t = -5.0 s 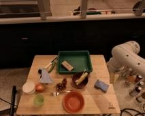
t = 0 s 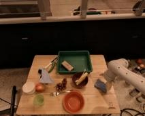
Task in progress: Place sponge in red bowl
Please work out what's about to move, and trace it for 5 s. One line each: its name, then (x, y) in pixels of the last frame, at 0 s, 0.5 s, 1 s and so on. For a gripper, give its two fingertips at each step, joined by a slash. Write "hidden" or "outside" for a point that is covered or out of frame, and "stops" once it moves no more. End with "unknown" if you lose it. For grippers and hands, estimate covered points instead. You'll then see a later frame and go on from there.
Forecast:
blue sponge: (101, 86) (101, 85) (101, 85) (101, 85) (102, 85) (102, 84) (102, 84) (101, 82) (101, 79) (99, 80) (99, 82)
robot's right gripper: (107, 90)/(100, 77) (107, 90)/(100, 77) (106, 90)/(100, 77) (106, 90)/(100, 77) (105, 90)/(100, 76) (105, 89)/(100, 76) (105, 89)/(100, 76) (103, 86)/(101, 79) (106, 89)/(100, 75) (104, 88)/(100, 77) (103, 84)/(102, 81)

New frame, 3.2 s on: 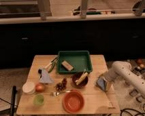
blue sponge: (102, 84) (101, 81) (100, 80) (99, 81) (100, 82) (100, 82) (100, 83) (99, 83) (97, 84) (96, 84) (95, 85)
robot's right gripper: (104, 87)/(100, 78) (104, 87)/(101, 78) (106, 89)/(100, 76) (104, 87)/(101, 79) (103, 83)/(103, 82) (103, 82)/(102, 82) (104, 82)/(104, 81) (107, 78)/(106, 77) (106, 77)/(105, 76) (106, 77)/(105, 76) (105, 77)/(104, 76)

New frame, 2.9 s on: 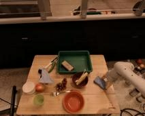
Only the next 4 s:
blue sponge: (100, 83) (99, 83) (98, 84) (96, 84) (95, 85) (94, 85) (92, 86) (91, 86) (90, 86)
robot's right gripper: (104, 82)/(103, 82) (106, 78)/(106, 77) (106, 77)/(106, 76) (105, 76)/(105, 76) (105, 77)/(104, 76) (103, 77)/(102, 77) (100, 79)/(99, 78) (96, 81)/(95, 81) (90, 85)/(89, 85)

